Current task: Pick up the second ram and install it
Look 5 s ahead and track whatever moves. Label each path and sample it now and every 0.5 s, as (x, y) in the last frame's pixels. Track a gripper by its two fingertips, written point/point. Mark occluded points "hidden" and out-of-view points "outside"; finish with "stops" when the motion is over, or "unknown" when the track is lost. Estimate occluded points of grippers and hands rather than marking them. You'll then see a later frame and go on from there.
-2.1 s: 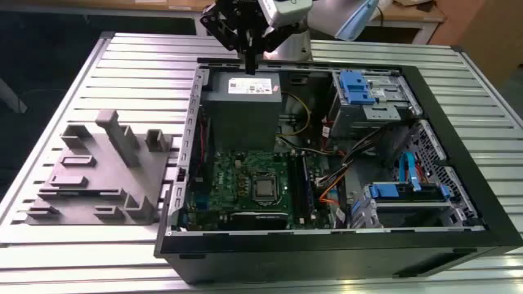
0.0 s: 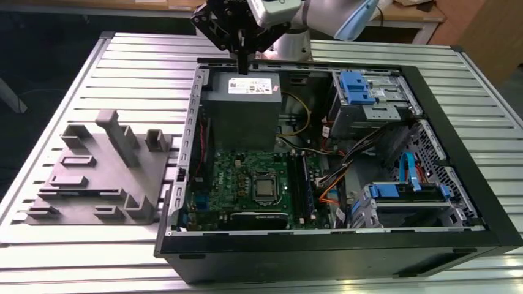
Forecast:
gripper: (243, 76)/(243, 76) (237, 76)/(237, 76) (229, 77)/(229, 77) (220, 77)/(220, 77) (210, 77)/(210, 77) (198, 77)/(198, 77) (186, 77)/(186, 77) (177, 77)/(177, 77) (169, 78)/(169, 78) (163, 79)/(163, 79) (157, 81)/(157, 81)

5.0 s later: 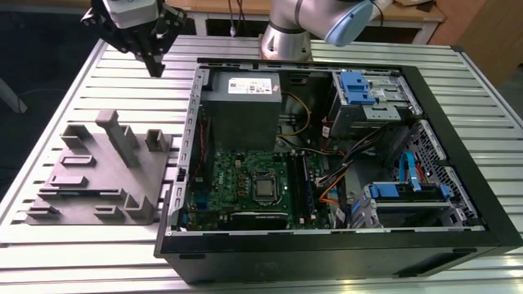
gripper: (157, 81)/(157, 81) (150, 84)/(150, 84) (143, 88)/(143, 88) (135, 91)/(135, 91) (128, 96)/(128, 96) (121, 100)/(121, 100) (113, 104)/(113, 104) (105, 108)/(105, 108) (98, 111)/(98, 111) (91, 114)/(91, 114) (84, 118)/(84, 118)

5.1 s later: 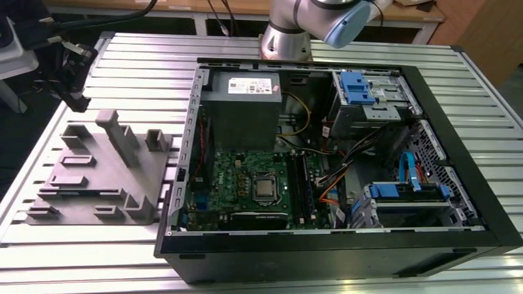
gripper: (83, 119)/(83, 119) (79, 125)/(79, 125) (77, 132)/(77, 132) (76, 137)/(76, 137) (73, 142)/(73, 142) (71, 147)/(71, 147) (69, 151)/(69, 151) (67, 156)/(67, 156) (65, 161)/(65, 161) (64, 165)/(64, 165) (64, 167)/(64, 167)

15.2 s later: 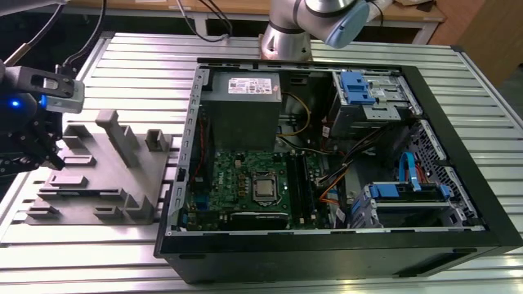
gripper: (60, 177)/(60, 177) (60, 179)/(60, 179) (61, 180)/(61, 180) (61, 181)/(61, 181) (61, 181)/(61, 181) (62, 182)/(62, 182) (64, 184)/(64, 184) (65, 185)/(65, 185) (66, 187)/(66, 187) (66, 190)/(66, 190) (67, 191)/(67, 191)

